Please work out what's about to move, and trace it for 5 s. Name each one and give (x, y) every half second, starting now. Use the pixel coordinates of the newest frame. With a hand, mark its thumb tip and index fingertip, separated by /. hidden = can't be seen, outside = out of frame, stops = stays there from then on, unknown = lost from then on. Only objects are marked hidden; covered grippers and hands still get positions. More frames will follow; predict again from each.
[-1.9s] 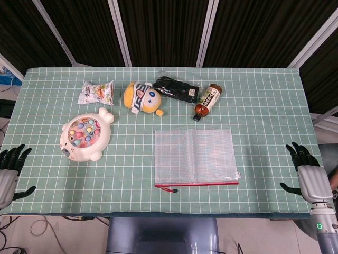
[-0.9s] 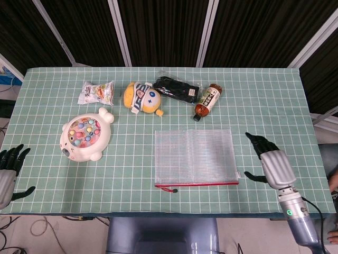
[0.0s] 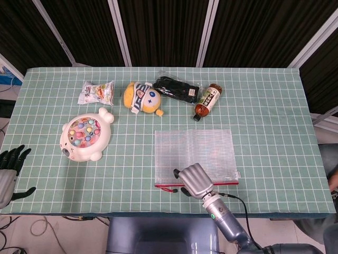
translucent mesh pouch with red zipper: (195, 158) (195, 158) (195, 158) (195, 158) (195, 158) (195, 158) (196, 158) (198, 156) (202, 151) (201, 148) (200, 148)
left robot hand: (35, 188)/(31, 149) (36, 188)/(31, 149) (36, 188)/(32, 150) (36, 189)/(32, 150) (36, 189)/(32, 150) (36, 188)/(32, 149) (36, 188)/(31, 149) (35, 188)/(30, 149) (43, 178)/(40, 140) (71, 157)/(75, 128) (108, 145)/(116, 124)
right robot hand: (181, 188)/(176, 177) (172, 197)/(168, 187) (170, 194)/(168, 188) (170, 193)/(168, 188) (170, 193)/(169, 189) (170, 193)/(169, 189) (170, 190)/(169, 186) (174, 177)/(173, 174) (174, 159)/(173, 155) (171, 149)/(170, 145) (169, 146)/(168, 143)

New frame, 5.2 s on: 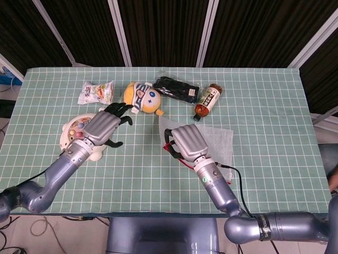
translucent mesh pouch with red zipper: (199, 148) (198, 148) (198, 148) (198, 148) (198, 148) (198, 148) (198, 148) (197, 146) (195, 144) (193, 142) (192, 138)
left robot hand: (123, 143)/(131, 124) (146, 144)/(154, 130) (157, 149)/(166, 133) (162, 151)/(171, 135) (164, 150)/(170, 137) (164, 147)/(169, 140) (165, 145)/(168, 140) (164, 141)/(166, 137) (163, 136)/(165, 132) (165, 133)/(166, 129) (168, 128)/(169, 125)
right robot hand: (169, 146)/(167, 142) (168, 145)/(167, 141) (168, 145)/(167, 141) (169, 145)/(168, 141) (170, 145)/(168, 141) (170, 145)/(169, 141) (171, 145)/(170, 141) (173, 145)/(172, 141) (178, 145)/(177, 141) (184, 144)/(183, 139) (185, 142)/(185, 138)

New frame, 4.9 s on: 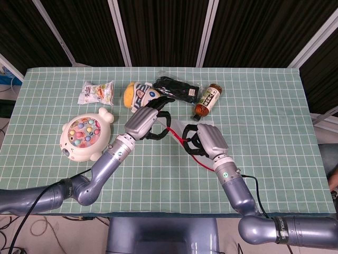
translucent mesh pouch with red zipper: (192, 139) (191, 136) (187, 130) (182, 123) (180, 113) (186, 113) (189, 117) (188, 117) (187, 119) (185, 132) (186, 158)
left robot hand: (167, 130)/(168, 126) (172, 124)/(173, 120) (172, 113)/(173, 109) (165, 103)/(166, 99) (154, 99)/(154, 95) (149, 102)/(150, 98) (147, 104)/(147, 100) (143, 106)/(143, 102) (141, 109)/(141, 103) (140, 119)/(140, 101) (128, 123)/(129, 95)
right robot hand: (185, 142)/(184, 138) (186, 140)/(186, 135) (191, 137)/(191, 133) (201, 135)/(201, 131) (222, 130)/(222, 125) (240, 123)/(240, 119) (249, 118)/(250, 114) (254, 117)/(255, 113) (257, 118)/(258, 113) (251, 124)/(256, 111) (246, 132)/(257, 111)

